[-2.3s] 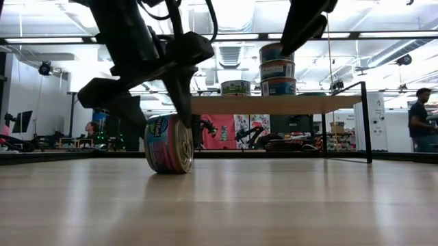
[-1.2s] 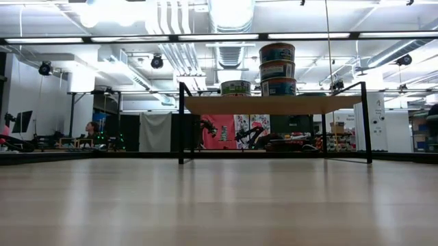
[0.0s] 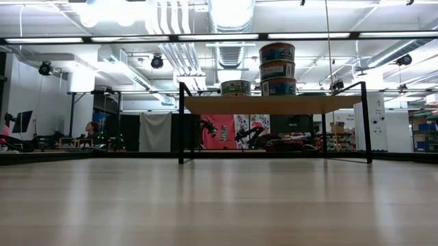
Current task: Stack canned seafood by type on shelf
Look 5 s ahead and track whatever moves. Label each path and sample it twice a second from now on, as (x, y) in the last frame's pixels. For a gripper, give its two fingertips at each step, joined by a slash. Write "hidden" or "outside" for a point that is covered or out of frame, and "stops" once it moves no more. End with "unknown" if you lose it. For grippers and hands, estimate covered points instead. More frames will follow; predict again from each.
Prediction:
robot's left gripper: outside outside outside outside outside outside (206, 0)/outside (205, 0)/outside (205, 0)/outside (205, 1)/outside (235, 19)/outside
robot's right gripper: outside outside outside outside outside (286, 36)/(285, 28) (285, 38)/(284, 30) (284, 39)/(283, 31) (284, 40)/(284, 33) (284, 42)/(286, 35) (286, 45)/(287, 37)

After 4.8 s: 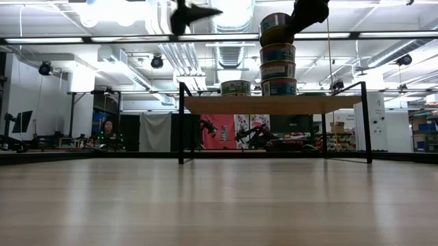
robot's left gripper: (222, 7)/outside (243, 12)/outside (242, 3)/outside outside outside outside outside outside (116, 45)/(111, 27) (117, 54)/(115, 38) (120, 60)/(118, 45)
robot's right gripper: (285, 44)/(287, 36) (290, 46)/(292, 39) (288, 48)/(292, 41) (282, 24)/(288, 26) outside/(282, 5) outside outside outside/(345, 6) (347, 29)/(339, 49) (343, 40)/(337, 57) (342, 43)/(336, 58)

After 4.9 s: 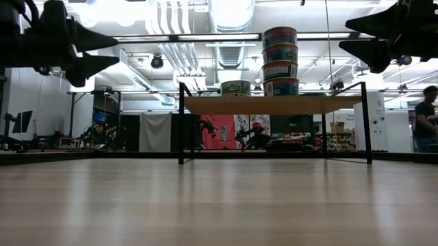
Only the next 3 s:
robot's left gripper: (119, 59)/(118, 43) (121, 64)/(121, 49) (123, 69)/(123, 56) (125, 75)/(125, 62) (126, 80)/(126, 68) (127, 84)/(127, 74) (127, 87)/(128, 77)

